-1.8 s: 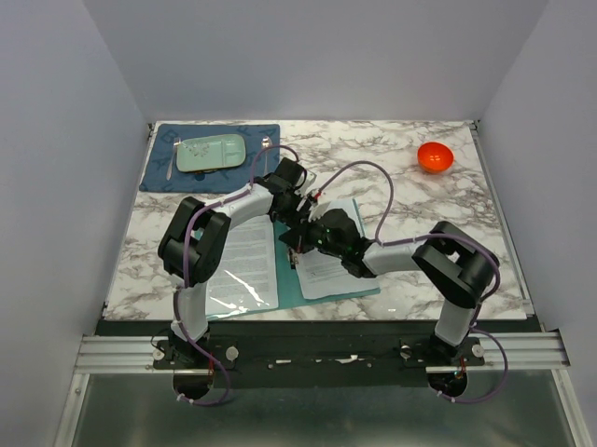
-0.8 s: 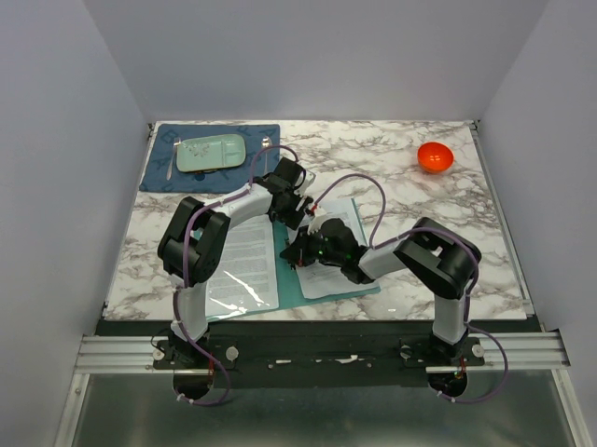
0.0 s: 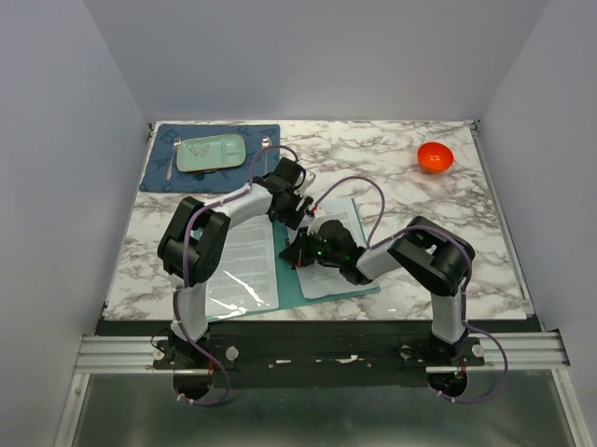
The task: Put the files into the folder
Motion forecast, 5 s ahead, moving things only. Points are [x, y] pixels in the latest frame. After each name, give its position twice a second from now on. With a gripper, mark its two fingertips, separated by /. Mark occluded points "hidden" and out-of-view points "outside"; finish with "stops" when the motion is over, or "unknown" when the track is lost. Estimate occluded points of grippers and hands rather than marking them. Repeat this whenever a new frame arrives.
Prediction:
white printed paper sheets: [330, 249] [330, 248] [330, 247] [330, 245] [330, 243] [326, 237] [324, 234] [324, 234] [324, 234] [324, 234] [328, 237]
robot's left gripper: [272, 213]/[293, 226] [273, 213]/[293, 226] [273, 214]/[293, 225] [273, 213]/[292, 225] [273, 213]/[292, 225] [267, 212]/[286, 224] [270, 203]/[290, 216] [218, 167]/[247, 175] [187, 223]/[215, 226] [189, 228]/[217, 232] [189, 229]/[216, 234]
robot's right gripper: [281, 256]/[281, 256] [283, 259]/[283, 259] [284, 259]/[284, 259] [286, 258]/[286, 258] [286, 263]/[286, 263] [284, 259]/[284, 259] [276, 237]/[281, 235] [287, 232]/[294, 230] [283, 245]/[285, 243] stops

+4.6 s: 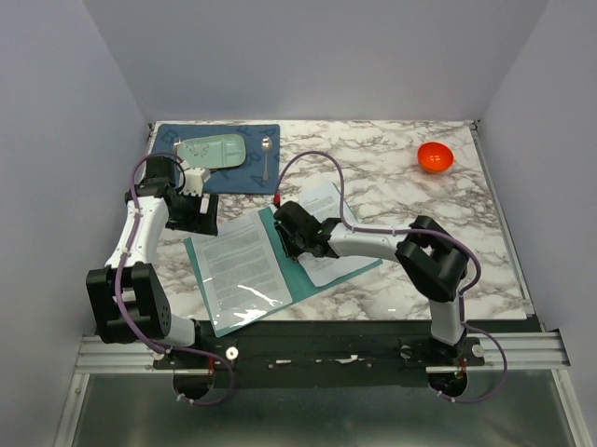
teal folder: [279, 254] [283, 256] [286, 257] [292, 251] [294, 245] [292, 242] [288, 242] [289, 245] [288, 246] stops
white printed paper sheets: [324, 234] [329, 237] [334, 241] [342, 241] [343, 238] [340, 238] [337, 241] [339, 245] [336, 252] [331, 261] [327, 271]
robot's left gripper: [189, 228]/[217, 232] [188, 230]/[215, 234] [177, 229]/[206, 233] [185, 238]/[211, 241] [196, 242]/[217, 244] [195, 241]/[216, 241] [201, 234]/[219, 234] [198, 224]/[218, 226] [213, 212]/[230, 214] [232, 204]/[247, 206] [245, 192]/[260, 195]
robot's right gripper: [284, 248]/[291, 245] [283, 248]/[285, 246] [293, 249]/[293, 249] [303, 236]/[303, 236] [304, 234]/[304, 234] [303, 230]/[303, 230] [297, 232]/[297, 232] [299, 240]/[299, 240] [296, 253]/[296, 253] [267, 254]/[275, 257] [274, 242]/[287, 249]

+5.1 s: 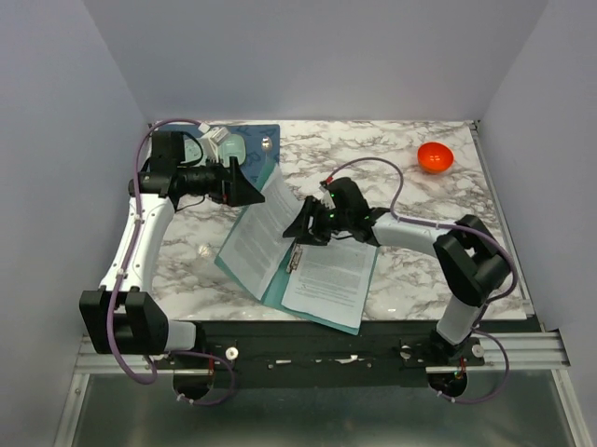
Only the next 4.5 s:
teal folder: [293, 251] [306, 253] [309, 254] [298, 250] [296, 249] [303, 255] [307, 262] [308, 263] [307, 262] [302, 258]
white printed paper sheets: [334, 273] [340, 277] [340, 277] [318, 265] [312, 262] [312, 262] hidden hidden hidden hidden
robot's left gripper: [250, 192]/[265, 197] [271, 201]/[284, 208] [279, 206]/[292, 214] [278, 206]/[292, 214] [276, 207]/[291, 215] [307, 230]/[320, 240] [294, 199]/[309, 216] [240, 213]/[262, 228] [234, 223]/[254, 242] [239, 232]/[256, 252]
robot's right gripper: [283, 236]/[295, 242] [296, 253]/[307, 258] [300, 253]/[300, 253] [275, 244]/[275, 244] [293, 212]/[303, 217] [349, 217]/[361, 222] [361, 235]/[375, 240] [353, 236]/[374, 240] [342, 248]/[363, 253] [324, 228]/[343, 234]

